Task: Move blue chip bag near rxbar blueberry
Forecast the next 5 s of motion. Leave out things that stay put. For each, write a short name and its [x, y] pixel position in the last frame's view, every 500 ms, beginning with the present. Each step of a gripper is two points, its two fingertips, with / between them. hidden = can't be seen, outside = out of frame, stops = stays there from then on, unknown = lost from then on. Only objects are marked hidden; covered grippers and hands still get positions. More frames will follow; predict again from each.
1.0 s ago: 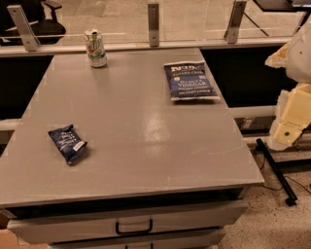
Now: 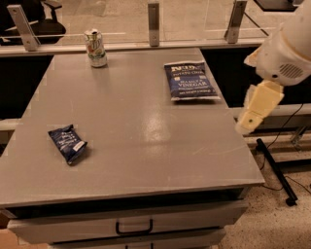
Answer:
blue Kettle chip bag: [190, 81] [190, 81] [190, 81] [189, 79] [180, 79] [162, 83] [136, 90] [118, 104] [99, 117] [96, 115] [100, 119]
robot gripper with yellow fingers: [242, 130]/[245, 61] [212, 111]/[227, 60] [194, 103]/[214, 62] [191, 99]/[206, 74] [189, 92]/[192, 85] [175, 94]/[177, 84] [154, 102]/[154, 89] [137, 114]/[136, 100] [121, 127]/[118, 112] [122, 121]/[118, 101] [134, 118]/[128, 81]

